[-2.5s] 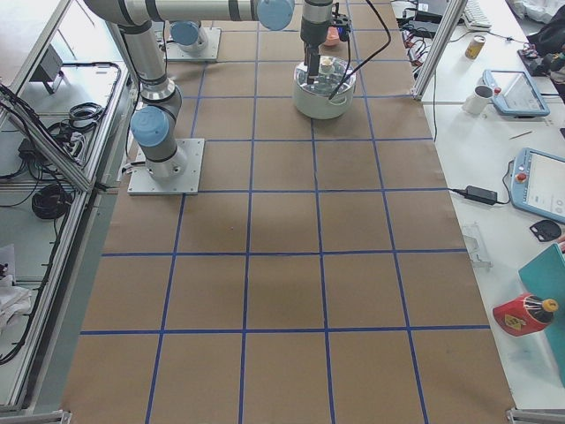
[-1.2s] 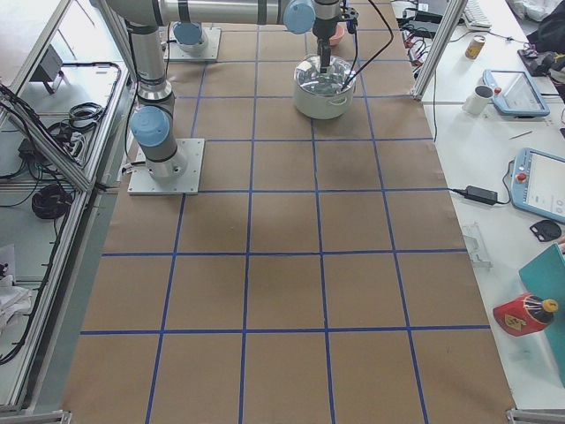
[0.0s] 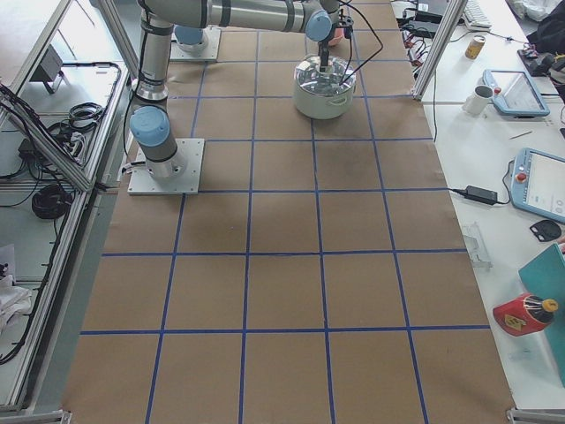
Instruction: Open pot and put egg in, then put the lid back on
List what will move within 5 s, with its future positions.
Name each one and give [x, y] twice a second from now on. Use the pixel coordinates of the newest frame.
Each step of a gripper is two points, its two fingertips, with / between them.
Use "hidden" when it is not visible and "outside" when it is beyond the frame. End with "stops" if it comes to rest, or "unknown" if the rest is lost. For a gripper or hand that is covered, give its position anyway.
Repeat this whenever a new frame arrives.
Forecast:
glass pot lid: [324, 75] [324, 75] [324, 75] [324, 75] [324, 75] [324, 75] [324, 73] [324, 71] [325, 76] [327, 87] [329, 99]
robot gripper: [323, 72]/[323, 65] [323, 72]/[323, 66] [326, 73]/[326, 67] [328, 73]/[328, 67] [328, 73]/[328, 68] [328, 73]/[328, 68] [327, 70]/[327, 65] [327, 66]/[327, 62] [329, 71]/[328, 66] [331, 81]/[330, 76] [334, 92]/[332, 87]

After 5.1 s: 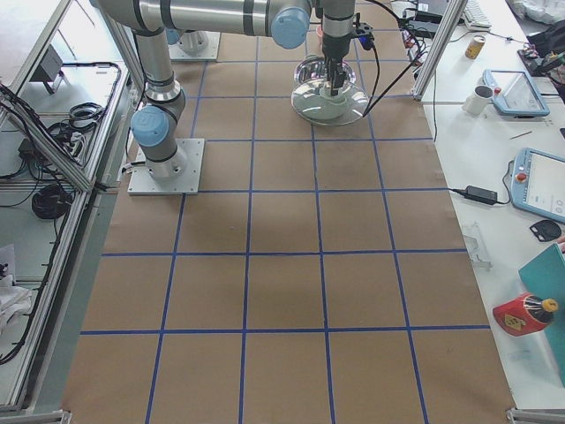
glass pot lid: [329, 102] [329, 109] [328, 116] [328, 121] [328, 122] [328, 122] [329, 119] [330, 103] [328, 81] [324, 72] [321, 70]
robot gripper: [335, 95]/[333, 89] [334, 102]/[332, 96] [334, 109]/[332, 103] [334, 114]/[331, 109] [334, 115]/[331, 110] [334, 117]/[331, 111] [334, 114]/[331, 108] [335, 96]/[332, 91] [333, 75]/[330, 70] [328, 65]/[324, 62] [325, 65]/[321, 62]

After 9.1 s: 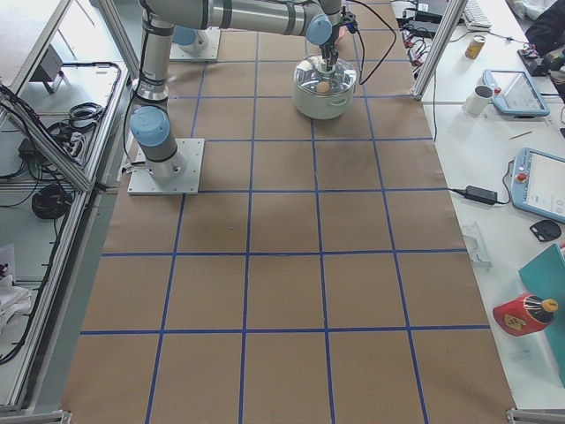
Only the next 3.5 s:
robot gripper: [330, 71]/[327, 67] [330, 71]/[326, 67] [330, 71]/[326, 67] [332, 70]/[325, 65] [331, 70]/[323, 64] [326, 72]/[322, 66] [321, 76]/[319, 69] [316, 84]/[314, 76]

